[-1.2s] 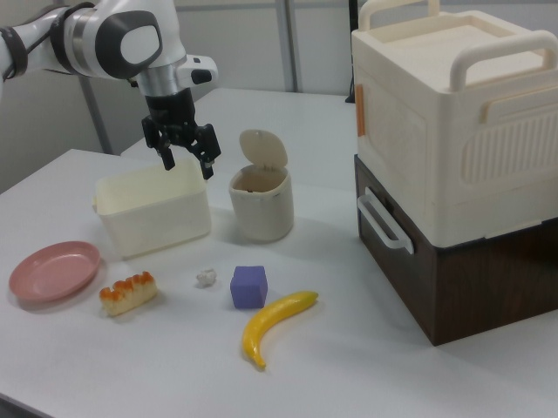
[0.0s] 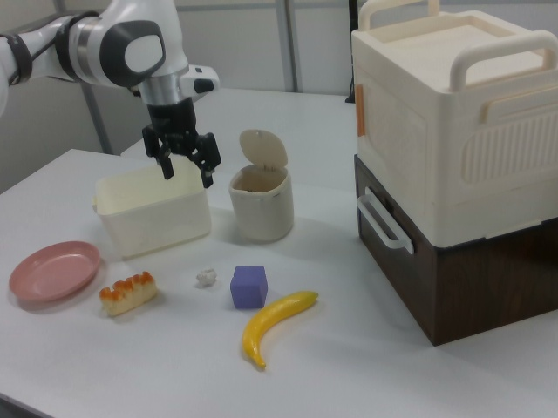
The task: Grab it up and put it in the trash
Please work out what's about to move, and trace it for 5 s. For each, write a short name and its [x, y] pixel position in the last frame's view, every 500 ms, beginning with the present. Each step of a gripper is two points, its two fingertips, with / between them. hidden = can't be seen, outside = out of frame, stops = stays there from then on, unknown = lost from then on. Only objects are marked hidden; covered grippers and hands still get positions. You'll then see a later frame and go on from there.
crumpled white paper ball: [206, 278] [206, 278] [206, 278] [206, 278] [206, 278] [205, 275] [214, 241] [232, 180] hidden hidden hidden
gripper: [210, 185]/[175, 178] [205, 207]/[169, 200] [216, 236]/[182, 231] [216, 261]/[185, 259] [219, 274]/[193, 273] [213, 281]/[196, 280] [216, 255]/[210, 255] [236, 181]/[230, 181] [268, 150]/[256, 148] [268, 172]/[235, 166] [214, 191]/[180, 184]

